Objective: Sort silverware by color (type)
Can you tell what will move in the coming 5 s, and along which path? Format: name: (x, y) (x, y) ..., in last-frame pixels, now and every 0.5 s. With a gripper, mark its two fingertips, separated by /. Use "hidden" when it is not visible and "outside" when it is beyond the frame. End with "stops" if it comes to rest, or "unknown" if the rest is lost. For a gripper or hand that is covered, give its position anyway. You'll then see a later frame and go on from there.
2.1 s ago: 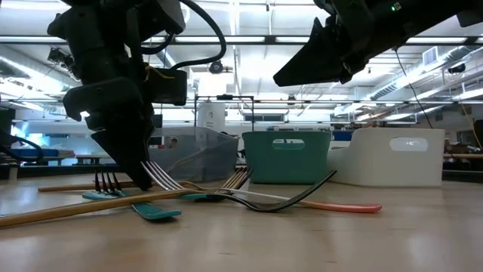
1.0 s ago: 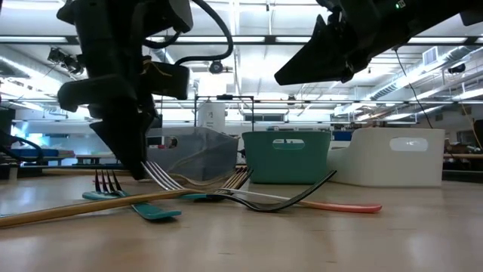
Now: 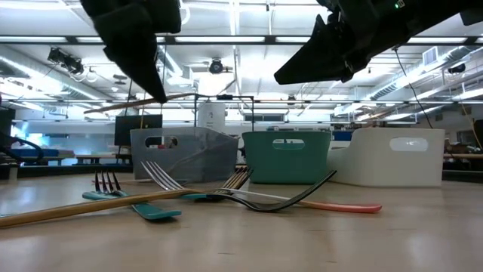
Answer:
gold fork: (160, 99) (194, 88) (211, 80) (214, 81) (211, 89) (204, 104) (198, 118) (196, 130) (196, 140) (195, 151) (194, 152)
robot's left gripper: (165, 102)/(165, 101) (196, 91)/(196, 91) (211, 83)/(212, 83) (213, 82)/(214, 82) (214, 93)/(216, 93) (207, 109)/(208, 109) (196, 122)/(197, 122) (186, 132)/(187, 132) (180, 139)/(181, 139) (179, 139)/(183, 138) (179, 138)/(185, 136)

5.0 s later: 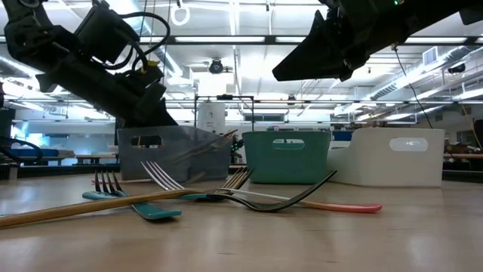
robot's left gripper: (179, 138)/(185, 136) (183, 105)/(188, 100) (192, 85)/(196, 79) (190, 65)/(193, 59) (186, 39)/(188, 29) (181, 21)/(181, 6) (151, 80)/(142, 73) (137, 113)/(125, 111) (159, 116)/(150, 115) (139, 130)/(126, 133) (150, 131)/(142, 135)
robot's right gripper: (274, 75)/(276, 78) (274, 75)/(276, 78) (274, 75)/(276, 78) (274, 74)/(277, 77) (274, 74)/(277, 77) (277, 51)/(279, 56) (274, 24)/(275, 32) (272, 17)/(273, 26) (244, 40)/(246, 49) (198, 38)/(203, 48) (203, 81)/(207, 88)

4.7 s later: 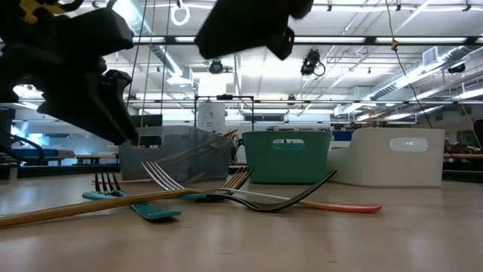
pink-handled silver fork: (260, 195) (260, 195) (260, 195) (260, 195) (260, 195) (260, 195) (260, 195) (259, 194) (256, 191) (263, 182) (273, 155)
robot's left gripper: (135, 138)/(124, 142) (152, 132)/(144, 135) (147, 132)/(138, 135) (154, 133)/(146, 138) (158, 134)/(153, 139) (147, 144)/(142, 150) (144, 147)/(139, 152) (144, 147)/(139, 152) (142, 148)/(137, 154) stops
robot's right gripper: (200, 49)/(204, 58) (207, 88)/(211, 95) (220, 121)/(223, 124) (220, 120)/(223, 123) (221, 132)/(230, 138) (217, 157)/(230, 159) (239, 181)/(249, 178) (249, 201)/(258, 195) (259, 200)/(261, 199) (267, 186)/(267, 185) (273, 153)/(273, 152)

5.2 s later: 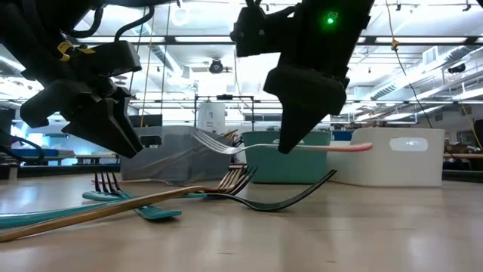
pink-handled silver fork: (281, 146) (306, 122) (327, 99) (335, 95) (353, 96) (361, 109) (369, 123) (376, 137) (379, 152) (380, 159) (380, 162)
robot's left gripper: (140, 150)/(134, 156) (140, 150)/(134, 156) (139, 151)/(134, 156) (138, 151)/(133, 157) (140, 150)/(135, 156) (151, 140)/(146, 146) stops
robot's right gripper: (284, 148)/(284, 147) (305, 122)/(305, 121) (331, 99)/(331, 98) (334, 95)/(334, 95) (358, 94)/(358, 94) (367, 115)/(368, 115) (371, 130)/(372, 130) (374, 137)/(375, 136) (373, 155)/(373, 154) (373, 160)/(374, 159) (368, 160)/(373, 156)

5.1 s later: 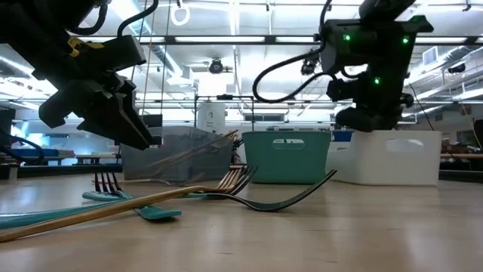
robot's left gripper: (151, 141)/(147, 147) (149, 142)/(141, 146) (132, 147)/(119, 147) (131, 151)/(121, 152) (121, 155)/(109, 155) (104, 162)/(90, 161) (106, 160)/(96, 159) (124, 147)/(112, 143) (153, 132)/(149, 129) (142, 135)/(136, 139) (138, 162)/(130, 168)
robot's right gripper: (364, 155)/(370, 150) (347, 124)/(352, 119) (308, 95)/(312, 92) (282, 69)/(286, 70) (262, 62)/(264, 67) (215, 58)/(213, 66) (181, 79)/(178, 89) (199, 108)/(196, 112) (236, 104)/(234, 103) (247, 113)/(247, 109) (264, 120)/(264, 115)

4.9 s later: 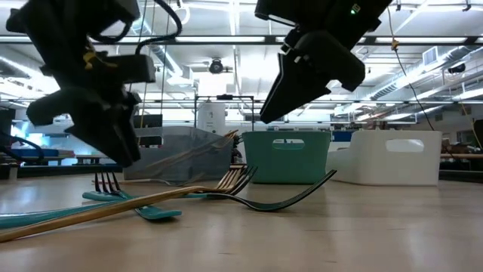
gold fork: (123, 206) (122, 206) (122, 206) (122, 206) (122, 206) (121, 206) (110, 206) (92, 206) stops
teal-handled black fork: (134, 201) (136, 201) (137, 202) (137, 202) (137, 202) (139, 202) (128, 200) (106, 198) stops
teal-handled black fork: (211, 196) (210, 196) (209, 196) (209, 196) (209, 196) (211, 196) (197, 194) (177, 192) stops
teal-handled black fork: (128, 202) (127, 203) (126, 204) (126, 204) (126, 204) (126, 204) (115, 202) (98, 199) stops
robot's left gripper: (137, 159)/(130, 165) (130, 170)/(114, 171) (145, 138)/(125, 134) (145, 173)/(117, 173) (139, 197)/(110, 200) (133, 200)/(119, 202) (117, 198)/(107, 200) (119, 174)/(111, 174) (118, 166)/(98, 167) (121, 162)/(116, 154) (125, 173)/(133, 168)
robot's right gripper: (264, 120)/(264, 115) (274, 127)/(273, 121) (276, 127)/(275, 122) (299, 117)/(298, 112) (297, 106)/(297, 102) (294, 105)/(294, 101) (293, 104)/(293, 100) (292, 103)/(292, 100) (292, 103)/(292, 100) (276, 92)/(280, 89) (272, 92)/(279, 90)

